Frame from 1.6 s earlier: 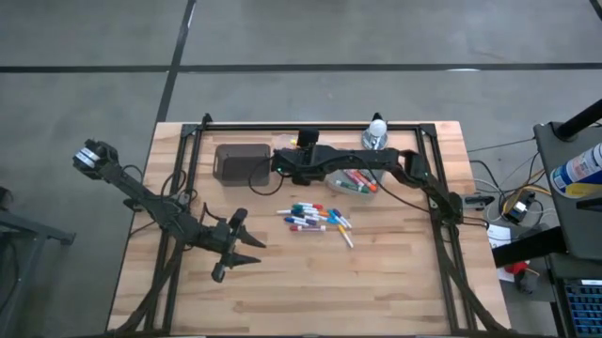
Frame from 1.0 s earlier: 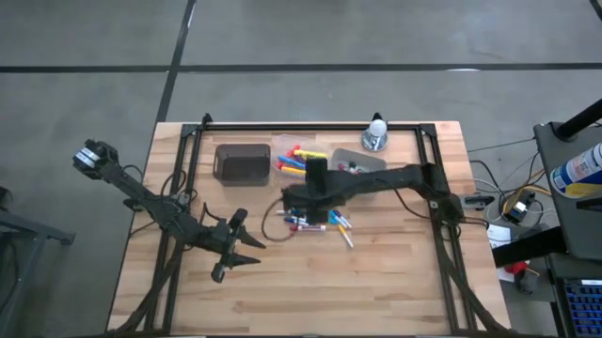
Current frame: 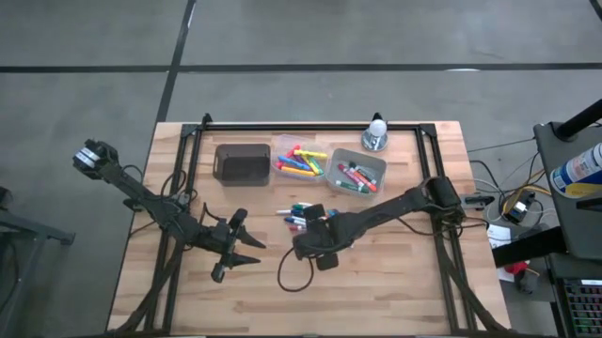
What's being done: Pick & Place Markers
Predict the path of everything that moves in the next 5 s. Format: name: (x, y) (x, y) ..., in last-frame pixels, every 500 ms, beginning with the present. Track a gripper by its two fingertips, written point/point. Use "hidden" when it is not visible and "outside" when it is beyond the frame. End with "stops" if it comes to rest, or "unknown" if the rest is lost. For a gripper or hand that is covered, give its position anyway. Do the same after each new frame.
maroon marker: (308, 228) hidden hidden hidden (309, 220) (327, 190) (337, 175) hidden hidden hidden (344, 181)
robot's right gripper: (312, 240)/(310, 232) (311, 233)/(310, 226) (312, 234)/(311, 228) (313, 234)/(313, 231) (317, 226)/(317, 223) (332, 196)/(332, 192) (345, 171)/(346, 168) (353, 170)/(354, 167) (355, 174)/(356, 171) (349, 174)/(352, 167) (341, 178)/(346, 169)

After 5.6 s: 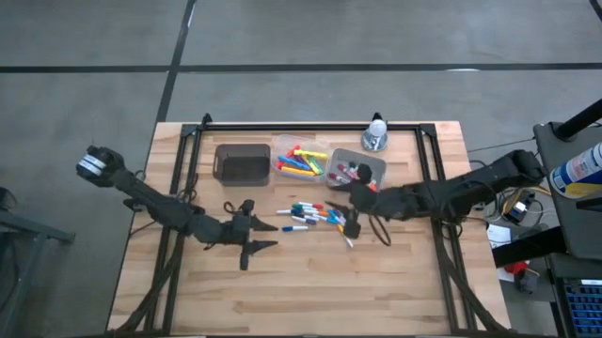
white marker with blue cap: (294, 228) (294, 228) (294, 228) (294, 228) (295, 227) (295, 225) (290, 221) (274, 199) (262, 176) hidden hidden
robot's left gripper: (278, 229)/(278, 241) (292, 225)/(293, 235) (294, 224)/(295, 235) (292, 221)/(294, 230) (294, 223)/(295, 231) (294, 226)/(294, 228) (290, 223)/(291, 225) (275, 204)/(276, 205) (252, 165)/(253, 167) (244, 159)/(246, 160) (248, 158)/(254, 162)
robot's right gripper: (325, 201)/(328, 189) (328, 233)/(329, 220) (330, 237)/(330, 224) stops

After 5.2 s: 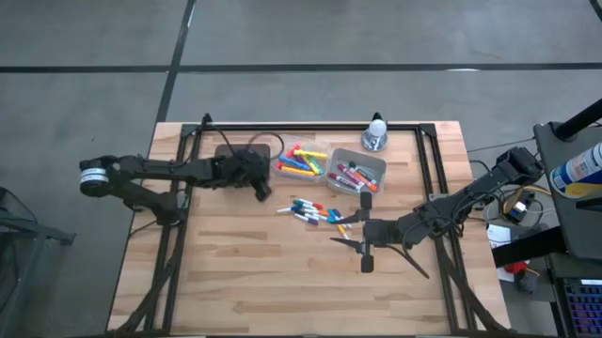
white marker with blue cap: (289, 209) (289, 209) (289, 209) (288, 209) (288, 209) (288, 208) (285, 205) (271, 185) hidden hidden hidden
robot's left gripper: (267, 169)/(271, 175) (281, 197)/(282, 204) (287, 201)/(288, 207) (288, 197)/(290, 203) (289, 206)/(290, 212) (288, 206)/(289, 211) (286, 206)/(286, 208) (269, 185)/(269, 186) (244, 162)/(245, 163) stops

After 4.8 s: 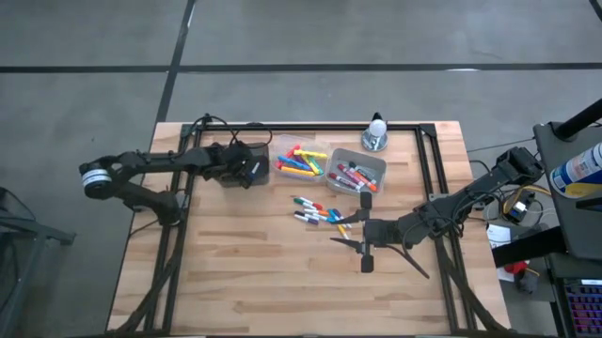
white marker with purple cap: (306, 220) (306, 220) (306, 220) (306, 220) (306, 220) (306, 220) (306, 221) (298, 219) (268, 172) hidden hidden
robot's left gripper: (241, 162)/(243, 164) (243, 159)/(248, 164) (269, 172)/(271, 178) (291, 209)/(291, 217) (304, 217)/(303, 224) (304, 214)/(304, 221) (301, 222)/(301, 223) (292, 219)/(292, 220) (267, 184)/(268, 185) (243, 163)/(243, 164) (238, 161)/(241, 163)

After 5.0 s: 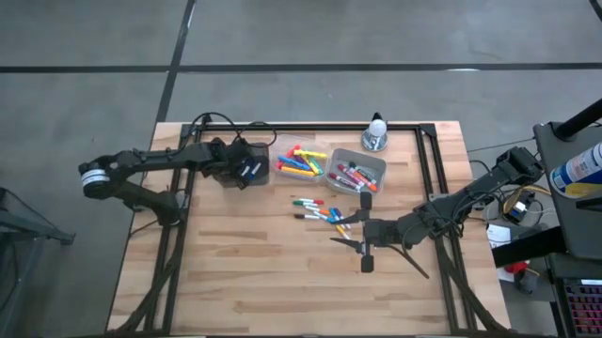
robot's left gripper: (238, 161)/(241, 163) (245, 162)/(249, 167) (283, 189)/(284, 196) (301, 208)/(301, 216) (304, 212)/(304, 219) (304, 215)/(304, 219) (302, 216)/(302, 216) (303, 219)/(303, 221) (304, 221)/(304, 226) (303, 220)/(303, 225) (299, 220)/(299, 221)

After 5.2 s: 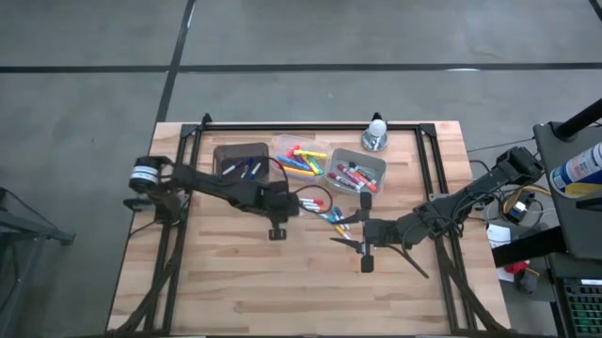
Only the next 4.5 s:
white marker with black cap: (292, 214) (268, 182) (252, 161) hidden (259, 175) hidden (259, 175) stops
robot's left gripper: (291, 213)/(291, 215) (265, 176)/(266, 177) (243, 158)/(244, 159) (242, 163)/(243, 164) (244, 159)/(248, 164) (277, 178)/(279, 185) (291, 198)/(291, 205) (299, 200)/(299, 207) (298, 205)/(299, 207) (291, 207)/(291, 209)

